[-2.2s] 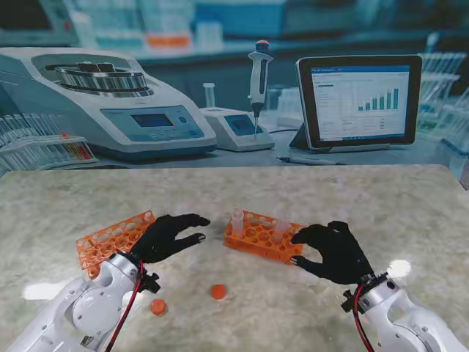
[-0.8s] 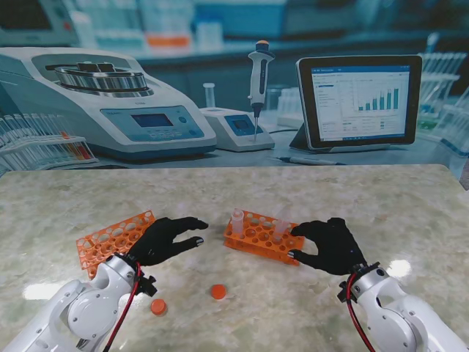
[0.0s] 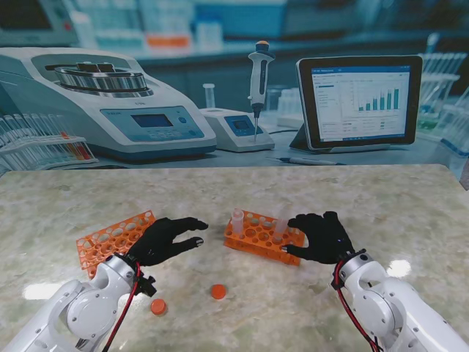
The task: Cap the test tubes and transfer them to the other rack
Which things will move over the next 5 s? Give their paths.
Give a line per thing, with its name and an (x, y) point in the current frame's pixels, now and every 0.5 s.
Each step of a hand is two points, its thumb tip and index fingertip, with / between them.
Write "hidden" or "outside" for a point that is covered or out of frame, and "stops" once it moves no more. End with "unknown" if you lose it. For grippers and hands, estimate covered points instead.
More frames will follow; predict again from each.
right robot hand: (282, 249)/(289, 224) (281, 245)/(288, 220) (277, 243)/(286, 217) (272, 243)/(282, 216) (268, 243)/(278, 214) (267, 241)/(277, 212) (265, 239)/(275, 211) (264, 239)/(273, 212) (264, 239)/(272, 213) (265, 235)/(271, 214) (265, 233)/(272, 213)

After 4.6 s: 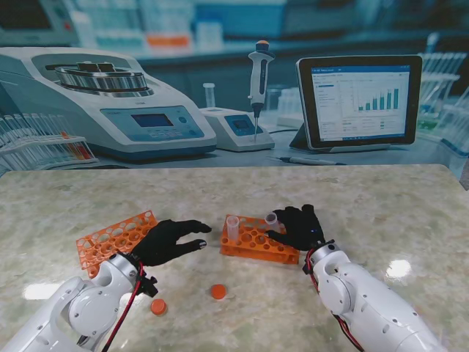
clear test tube: (274, 227) (275, 224) (277, 219) (278, 216) (276, 218) (274, 222) (270, 224) (268, 226) (267, 228) (269, 230) (268, 234)
right robot hand: (265, 233)/(271, 214) (265, 232)/(272, 212) (264, 227)/(270, 208) (263, 224)/(269, 206) (261, 227)/(272, 207) (259, 231)/(271, 210) (257, 234)/(267, 213) (256, 236)/(265, 215) (255, 241)/(263, 218) (254, 239)/(264, 220) (251, 243)/(262, 225)

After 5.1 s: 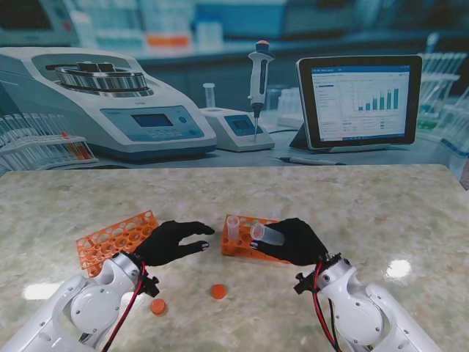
clear test tube: (267, 235) (269, 244) (271, 251) stops
left robot hand: (208, 245)/(214, 232) (208, 249)/(213, 236) (207, 259)/(211, 246) (209, 272)/(214, 258) (216, 283)/(223, 267) (220, 291)/(229, 275) (221, 296)/(231, 280) (222, 300)/(233, 284) (219, 305)/(232, 290) (216, 307)/(229, 294) (214, 303)/(227, 294)
right robot hand: (251, 244)/(262, 227) (253, 253)/(264, 236) (256, 259)/(266, 243) stops

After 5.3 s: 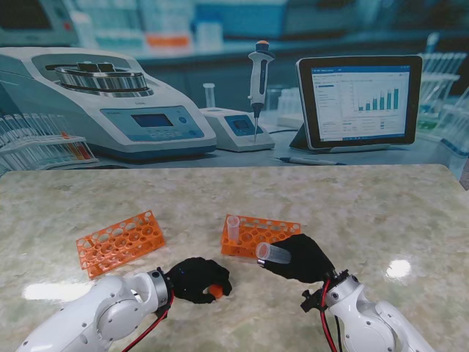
orange cap: (215, 291) (216, 289) (216, 286) (217, 284) (215, 283) (214, 282) (215, 279) (218, 274) (221, 268) (223, 262) (225, 256)
left robot hand: (213, 300)/(227, 294) (215, 297)/(227, 292) (216, 294)/(227, 290) (217, 292)/(227, 289) (216, 290)/(225, 289) (214, 289)/(224, 288) (215, 286)/(225, 286) (218, 281)/(228, 282) (221, 274)/(230, 275) (223, 269)/(234, 269) (226, 263)/(236, 263)

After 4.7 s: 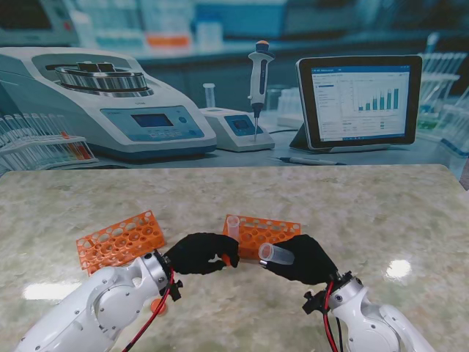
clear test tube: (276, 254) (275, 254) (274, 255) (268, 257) (265, 256) (266, 254) (267, 251) stops
orange cap: (224, 260) (226, 254) (229, 248) (233, 243) (236, 240) (236, 240) (238, 244) (242, 248) (246, 252) (249, 253) (253, 250)
left robot hand: (225, 266)/(235, 266) (227, 260)/(237, 260) (230, 254)/(240, 252) (234, 250)/(244, 247) (237, 246)/(246, 244) (237, 246)/(246, 243) (240, 251)/(248, 247) (243, 255)/(252, 252) (247, 258)/(255, 256) (250, 260)/(258, 258) (253, 258)/(262, 256)
right robot hand: (260, 263)/(271, 246) (259, 263)/(270, 246) (258, 264)/(269, 247) (253, 265)/(264, 248) (250, 266)/(261, 248) (251, 263)/(261, 246) (252, 261)/(263, 243) stops

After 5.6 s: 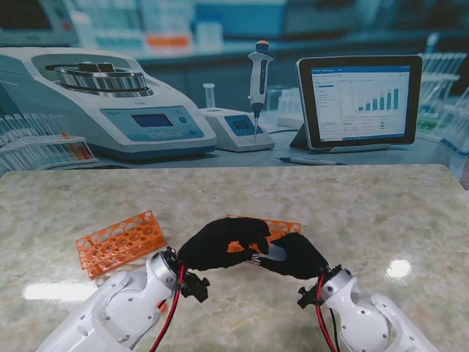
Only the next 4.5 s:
left robot hand: (257, 256)/(265, 253) (256, 260)/(264, 259) (257, 262)/(265, 261) (259, 262)/(267, 261) (262, 263)/(269, 260) (264, 264)/(271, 260) (266, 265)/(275, 257) (266, 265)/(280, 251) (264, 266)/(279, 242) (260, 271)/(275, 239)

